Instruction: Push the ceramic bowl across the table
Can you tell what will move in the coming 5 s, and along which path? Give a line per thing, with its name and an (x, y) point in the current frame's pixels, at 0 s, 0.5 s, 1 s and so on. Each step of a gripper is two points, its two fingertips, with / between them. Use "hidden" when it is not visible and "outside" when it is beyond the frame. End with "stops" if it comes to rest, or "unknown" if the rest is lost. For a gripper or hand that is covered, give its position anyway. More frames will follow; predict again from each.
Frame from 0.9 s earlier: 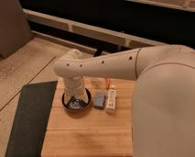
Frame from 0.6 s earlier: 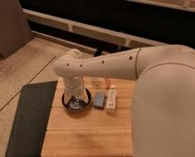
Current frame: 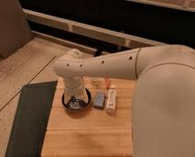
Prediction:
dark ceramic bowl: (76, 99) (76, 99) (76, 99) (76, 99) (76, 99) (76, 99) (76, 99) (76, 99) (76, 99) (73, 99) (61, 98)
robot's right gripper: (68, 103)/(87, 101) (68, 103)/(87, 101) (68, 103)/(87, 101) (71, 94)/(89, 93) (75, 83)/(92, 82) (80, 85)/(97, 84) (90, 87)/(106, 87) (97, 95)/(112, 95) (95, 99)/(110, 98) (89, 99)/(103, 96) (76, 93)/(91, 92)

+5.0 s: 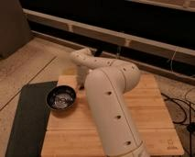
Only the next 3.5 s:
dark ceramic bowl: (61, 98) (59, 98) (59, 98) (59, 98) (59, 98) (56, 99) (50, 99) (27, 123)
robot's right gripper: (76, 93)/(91, 92) (73, 90)/(88, 90) (73, 90)/(88, 89) (72, 88)/(86, 86) (74, 89)/(88, 85) (75, 98)/(89, 93) (64, 95)/(78, 92) (55, 96)/(69, 93)

